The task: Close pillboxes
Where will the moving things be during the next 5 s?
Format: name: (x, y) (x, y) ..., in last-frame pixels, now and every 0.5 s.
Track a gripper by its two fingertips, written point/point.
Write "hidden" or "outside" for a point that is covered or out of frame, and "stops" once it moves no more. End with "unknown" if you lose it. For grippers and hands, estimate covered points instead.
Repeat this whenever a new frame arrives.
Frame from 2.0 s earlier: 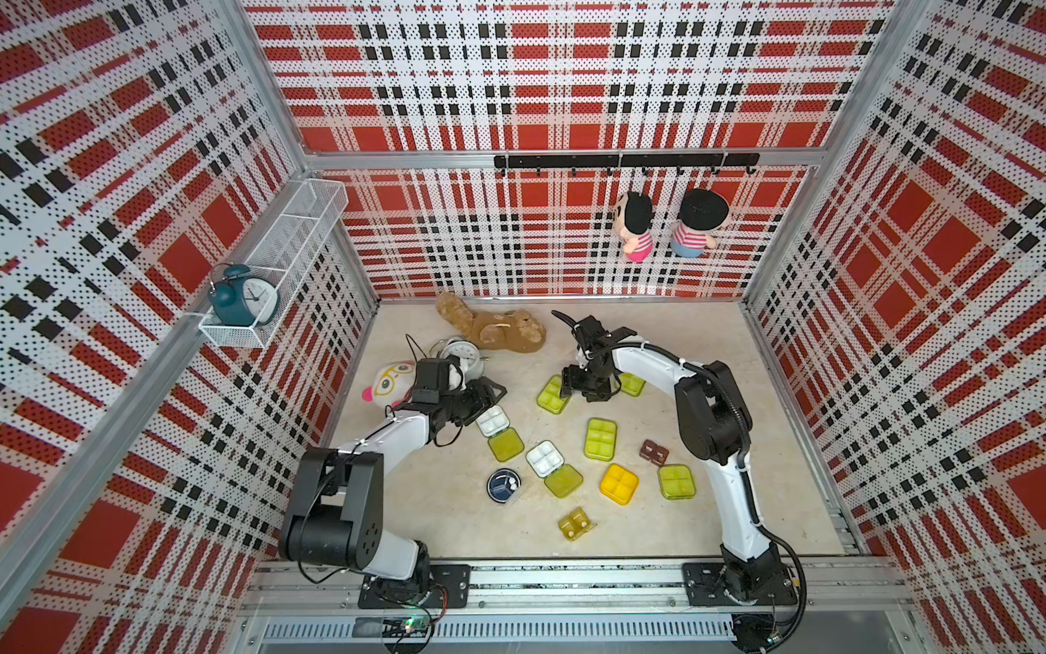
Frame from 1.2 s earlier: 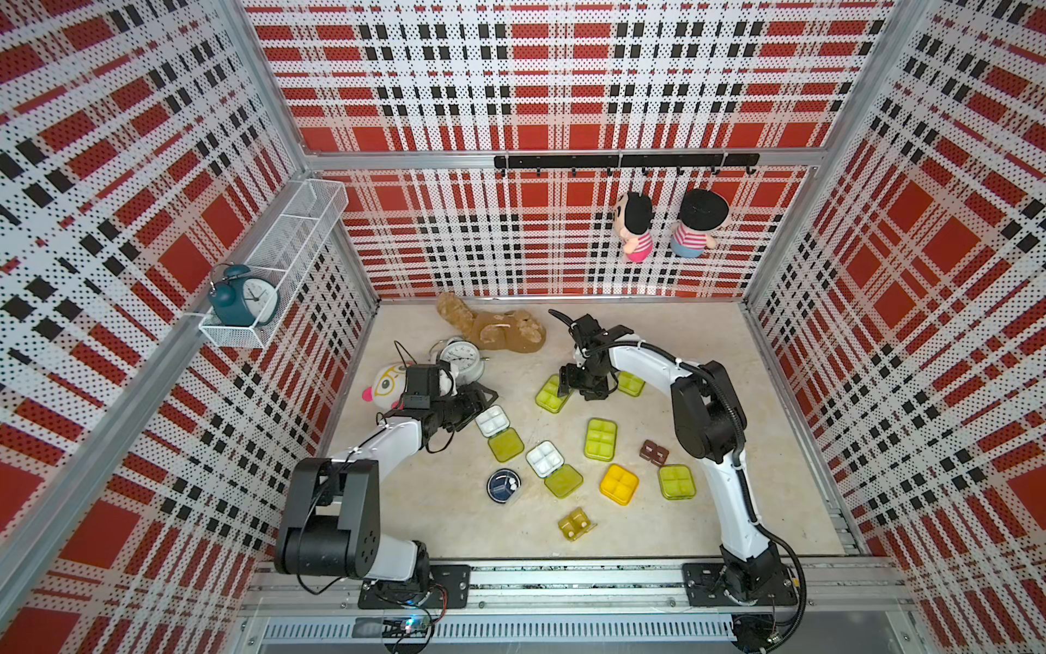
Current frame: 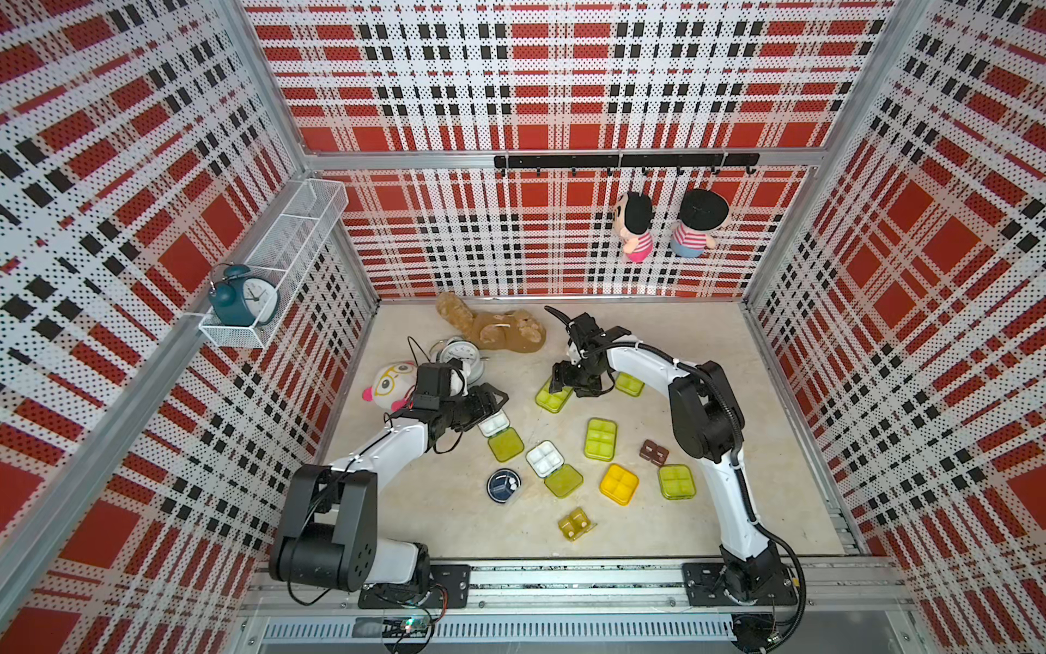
robot's left gripper: (488, 409)/(507, 397) (486, 411)/(505, 398) (483, 416)/(503, 403) (483, 411)/(503, 398) (503, 412)/(525, 403) (526, 429)/(548, 421) (528, 435)/(549, 426) (532, 436)/(551, 428) (532, 435)/(550, 426) (511, 416)/(529, 405) (493, 420)/(510, 408)
robot's right gripper: (549, 391)/(576, 395) (552, 393)/(577, 395) (547, 388)/(572, 387) (547, 378)/(572, 377) (562, 404)/(589, 407) (567, 481)/(597, 486) (556, 483)/(584, 490) (544, 474)/(571, 481) (532, 459)/(559, 465) (529, 453)/(555, 459) (525, 453)/(552, 458)

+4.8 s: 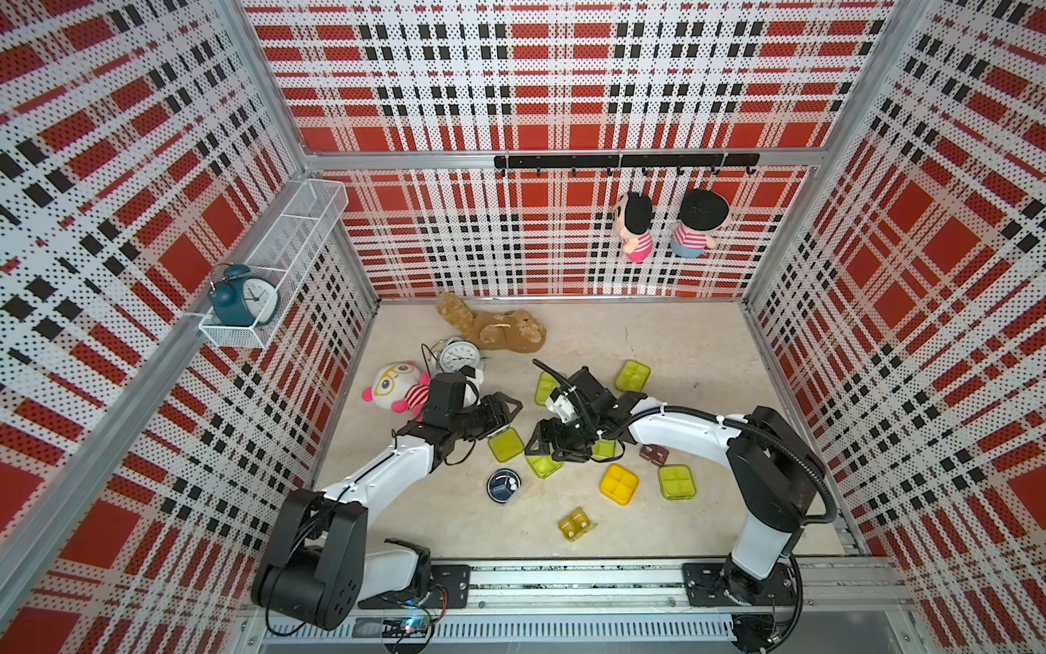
robot's left gripper: (503, 416)/(521, 405) (486, 423)/(504, 411) (479, 428)/(497, 415) (475, 431)/(493, 418) (475, 431)/(493, 418) (475, 429)/(493, 416) (474, 429)/(492, 415) (467, 423)/(484, 409) stops
robot's right gripper: (526, 452)/(552, 457) (525, 456)/(552, 462) (521, 456)/(547, 462) (517, 453)/(543, 460) (513, 453)/(539, 458) (508, 461)/(535, 465) (504, 459)/(531, 463) (500, 468)/(529, 470) (509, 471)/(539, 473) (524, 455)/(554, 459) (519, 462)/(549, 461)

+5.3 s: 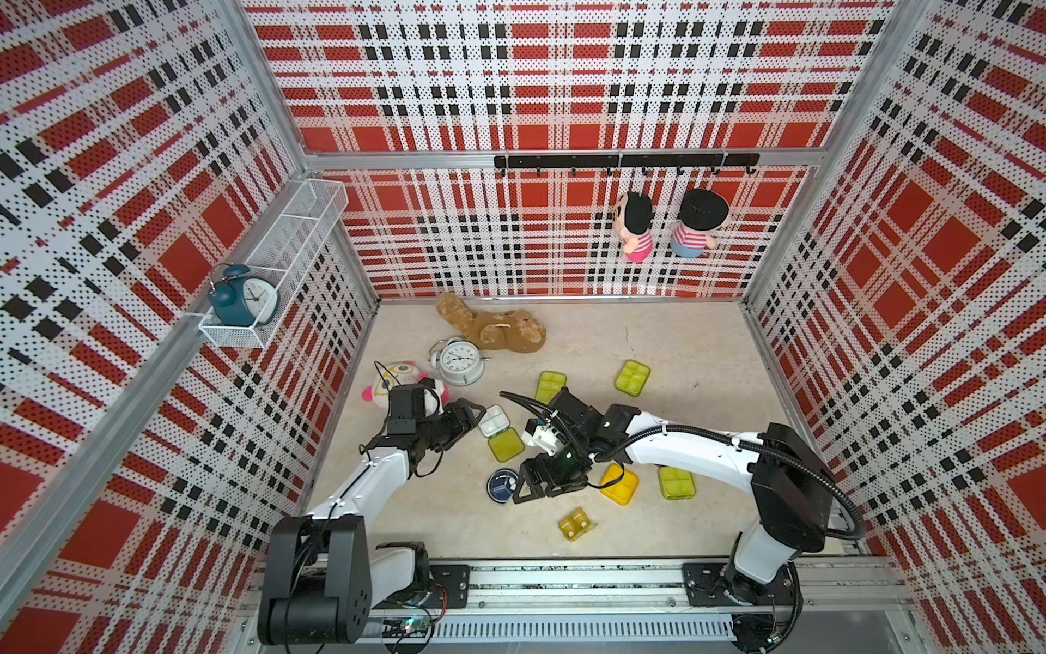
robot's left gripper: (467, 425)/(484, 410) (465, 425)/(482, 410) (462, 425)/(479, 410) (470, 459)/(487, 439) (480, 467)/(494, 445) (489, 476)/(499, 454) (490, 476)/(498, 454) (475, 471)/(484, 452) (473, 468)/(478, 456) stops
robot's right gripper: (516, 499)/(547, 493) (491, 483)/(522, 478) (484, 475)/(515, 470) (503, 492)/(535, 486) (489, 497)/(520, 491) (480, 492)/(511, 486) (479, 497)/(508, 491) (479, 501)/(503, 496) (489, 502)/(508, 498) (488, 484)/(493, 484) (488, 483)/(491, 482)

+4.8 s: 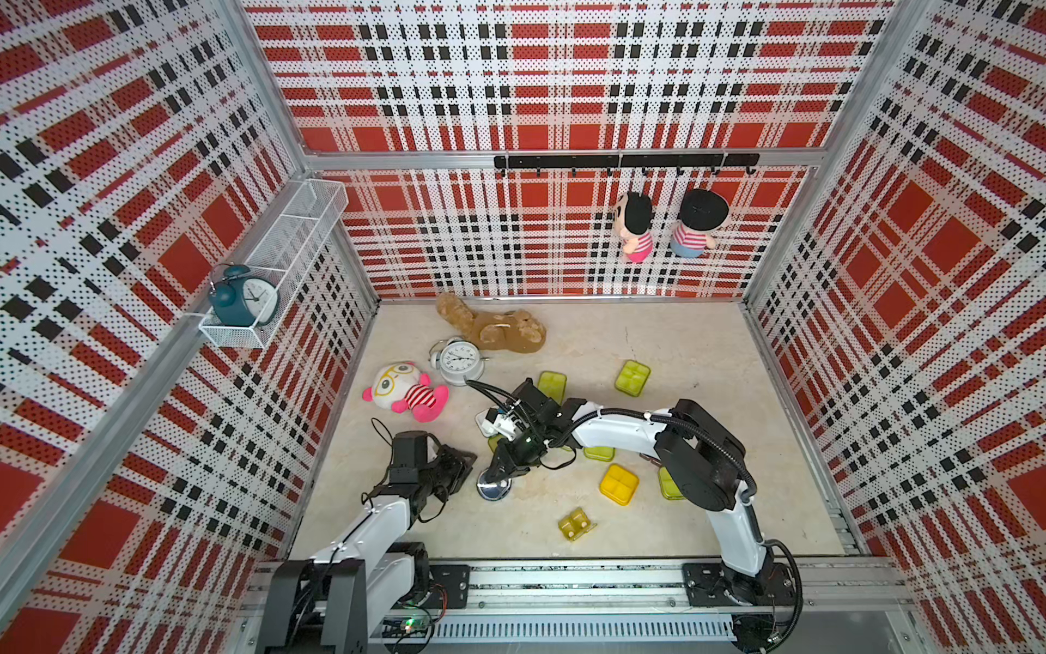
robot's left gripper: (470, 467)/(475, 456) (464, 460)/(470, 449) (462, 460)/(468, 449) (463, 460)/(468, 449) (462, 461)/(468, 449) (462, 443)/(470, 425) (476, 400)/(489, 384) (481, 397)/(495, 383) (483, 416)/(499, 401) stops
robot's right gripper: (486, 481)/(490, 480) (485, 480)/(489, 479) (488, 481)/(491, 481) (488, 482)/(491, 482) (488, 482)/(492, 482) (485, 469)/(495, 468) (517, 453)/(537, 456) (508, 450)/(530, 456) (506, 441)/(527, 451) stops

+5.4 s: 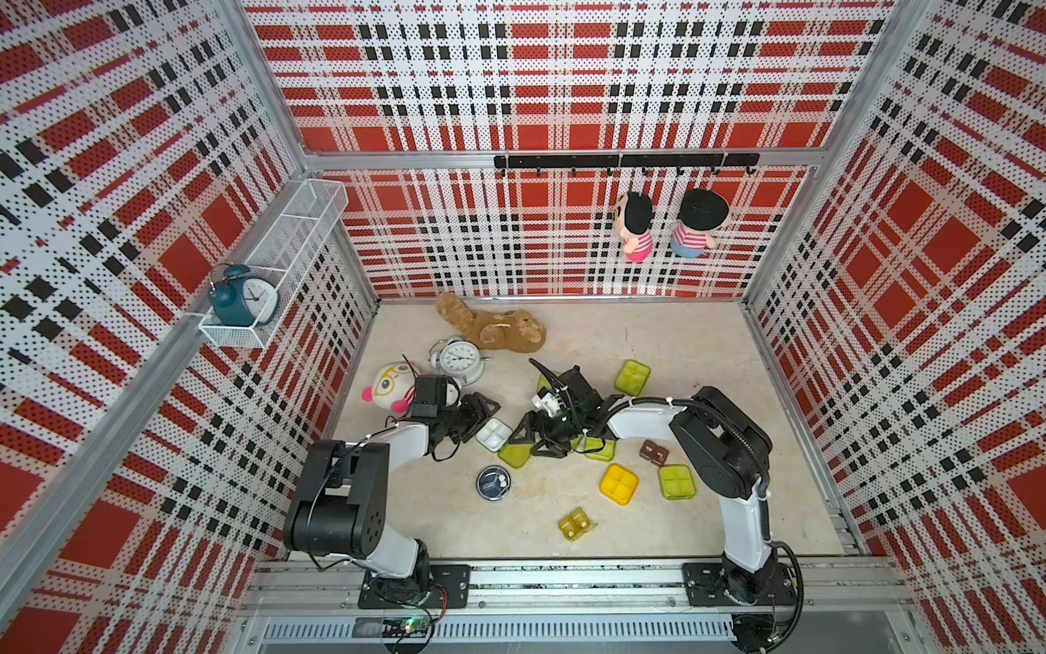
robot's left gripper: (485, 422)/(500, 407) (496, 425)/(510, 410) (500, 423)/(514, 408) (482, 414)/(494, 398) (470, 409)/(483, 392) (478, 424)/(491, 407) (493, 424)/(507, 409) (496, 430)/(510, 414) stops
robot's right gripper: (510, 440)/(531, 452) (513, 440)/(536, 451) (511, 436)/(534, 446) (496, 410)/(517, 420) (490, 409)/(512, 418) (527, 455)/(552, 466) (509, 438)/(529, 453) (522, 446)/(546, 460) (517, 468)/(540, 483) (511, 460)/(530, 479) (501, 440)/(520, 455)

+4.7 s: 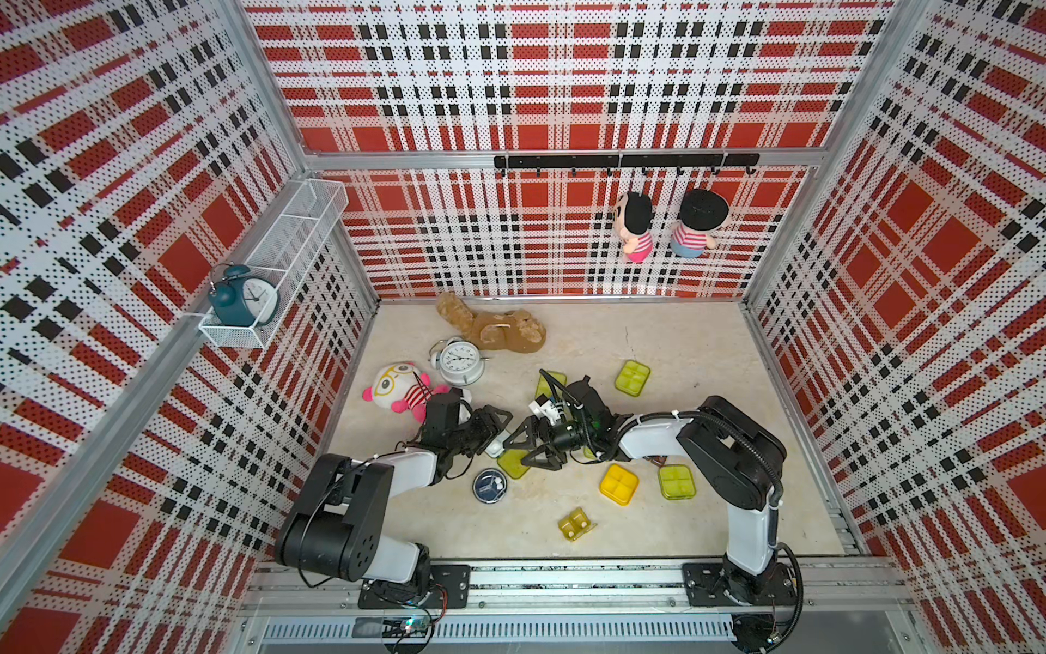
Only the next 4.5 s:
robot's left gripper: (498, 431)/(512, 416) (497, 431)/(510, 415) (483, 419)/(496, 403) (485, 437)/(498, 421) (483, 437)/(497, 422) (484, 440)/(498, 424) (484, 441)/(498, 426) (476, 437)/(489, 420) (484, 426)/(497, 410) (495, 435)/(509, 419)
robot's right gripper: (504, 447)/(521, 463) (511, 444)/(531, 460) (518, 445)/(538, 461) (512, 443)/(532, 461) (516, 453)/(542, 470) (506, 460)/(526, 480) (497, 445)/(516, 467) (493, 435)/(513, 456) (514, 426)/(534, 446) (538, 437)/(562, 453)

